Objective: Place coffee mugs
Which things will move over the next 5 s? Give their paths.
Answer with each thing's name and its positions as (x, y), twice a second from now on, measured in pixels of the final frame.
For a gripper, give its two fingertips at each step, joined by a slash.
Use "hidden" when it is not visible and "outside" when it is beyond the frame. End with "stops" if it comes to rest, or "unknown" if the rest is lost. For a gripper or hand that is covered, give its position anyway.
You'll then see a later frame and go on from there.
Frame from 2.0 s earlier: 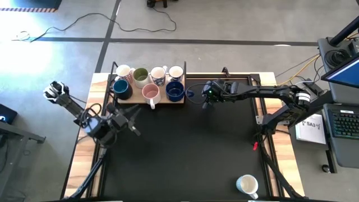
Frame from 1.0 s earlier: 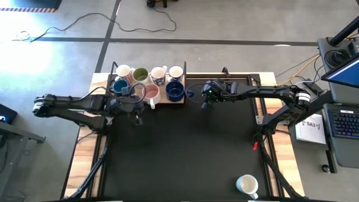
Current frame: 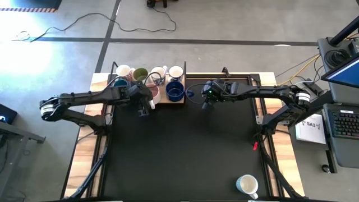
white mug with pink interior: (151, 94) (152, 94) (153, 94) (153, 94) (153, 94) (154, 94) (156, 93) (157, 93) stops
left gripper: (150, 103)/(148, 100) (153, 103)/(151, 100) (154, 102)/(152, 100) (144, 100)/(143, 97) (142, 98)/(141, 95) (145, 97)/(144, 95) (147, 97)/(146, 95) (148, 96)/(147, 94) (150, 96)/(149, 94) (148, 97)/(147, 95) (154, 108)/(153, 106)
right gripper: (204, 103)/(204, 99) (204, 103)/(204, 100) (204, 103)/(204, 100) (204, 103)/(204, 100) (205, 104)/(205, 100) (205, 104)/(205, 100) (205, 104)/(205, 100) (205, 104)/(205, 100) (205, 104)/(205, 100) (207, 108)/(207, 104) (218, 126)/(216, 123)

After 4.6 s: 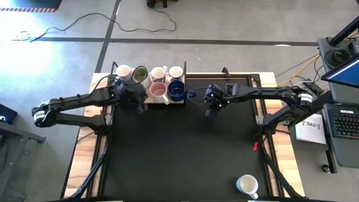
light blue patterned mug: (247, 185) (247, 185) (247, 185) (247, 185) (247, 185) (247, 185) (247, 186) (242, 183) (219, 163) (196, 137) (187, 124)
left gripper: (148, 97)/(146, 95) (156, 110)/(155, 108) (163, 121)/(163, 119) (169, 122)/(169, 121) (173, 123)/(173, 122) (174, 123)/(174, 122) (174, 123)/(174, 122) (173, 124)/(173, 122) (171, 124)/(171, 122) (167, 125)/(167, 123) (163, 127)/(163, 125)
right gripper: (208, 109)/(208, 105) (220, 131)/(218, 127) (233, 152)/(229, 148) (248, 172)/(241, 167) (249, 178)/(242, 172) (247, 181)/(241, 174) (246, 182)/(242, 177) (239, 177)/(238, 175) (219, 158)/(218, 156) (197, 132)/(196, 130) (189, 119)/(188, 116)

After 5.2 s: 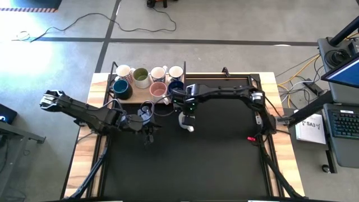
left gripper: (162, 127)/(162, 126) (162, 127)/(162, 126) (162, 127)/(162, 126) (162, 127)/(162, 126) (162, 127)/(162, 126) (162, 127)/(162, 126) (162, 127)/(162, 126) (163, 127)/(163, 126) (168, 129)/(168, 127) (174, 130)/(174, 128) (180, 134)/(180, 132)
right gripper: (188, 116)/(187, 113) (188, 114)/(187, 112) (186, 113)/(185, 111) (187, 112)/(186, 109) (188, 113)/(186, 107) (187, 111)/(186, 104) (187, 108)/(186, 102) (187, 105)/(186, 100) (191, 108)/(190, 102) (197, 115)/(196, 111) (194, 120)/(193, 118)

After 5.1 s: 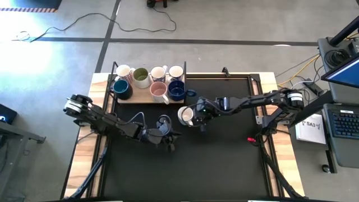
left gripper: (182, 135)/(182, 133) (182, 135)/(182, 134) (181, 136)/(181, 134) (180, 136)/(180, 134) (180, 137)/(179, 135) (178, 136)/(175, 132) (176, 134)/(170, 126) (178, 131)/(170, 123) (179, 129)/(170, 122) (179, 128)/(172, 122) (178, 126)/(174, 123)
right gripper: (193, 121)/(192, 119) (190, 123)/(190, 121) (189, 125)/(188, 122) (187, 125)/(186, 123) (183, 126)/(183, 123) (188, 125)/(188, 123) (203, 124)/(202, 122) stops

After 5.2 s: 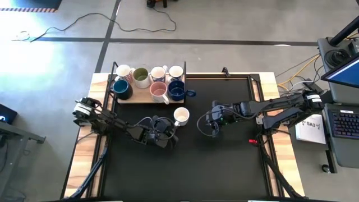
light blue patterned mug: (181, 116) (179, 115) (169, 117) (158, 117) (151, 115) (149, 114) (148, 116) (146, 120) stops
left gripper: (178, 125)/(176, 123) (177, 123)/(175, 122) (171, 123)/(168, 122) (163, 122)/(160, 121) (156, 119)/(153, 118) (155, 118)/(152, 117) (155, 122)/(150, 120) (155, 127)/(145, 124) (154, 128)/(141, 125) (153, 128)/(140, 124) (153, 127)/(141, 121)

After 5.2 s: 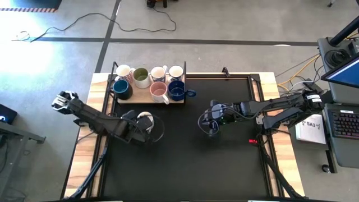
light blue patterned mug: (145, 121) hidden hidden hidden hidden hidden hidden (140, 95) stops
left gripper: (153, 126)/(142, 120) (153, 126)/(146, 118) (150, 127)/(145, 120) (149, 127)/(146, 122) (148, 126)/(146, 124) (146, 118)/(144, 116) (144, 108)/(142, 105) (143, 101)/(141, 99) stops

